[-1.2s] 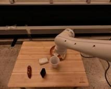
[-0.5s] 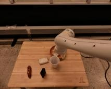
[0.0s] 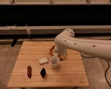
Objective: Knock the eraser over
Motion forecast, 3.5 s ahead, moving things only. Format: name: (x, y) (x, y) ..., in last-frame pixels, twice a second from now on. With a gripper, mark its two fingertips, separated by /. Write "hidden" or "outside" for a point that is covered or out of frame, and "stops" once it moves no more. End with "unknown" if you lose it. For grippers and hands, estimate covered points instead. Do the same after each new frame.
robot's right gripper: (63, 59)/(52, 54) (63, 59)/(52, 54) (63, 59)/(53, 54) (62, 68)/(50, 64) (59, 75)/(48, 71) (57, 77)/(47, 73) (53, 78)/(42, 74) (49, 75)/(38, 72)

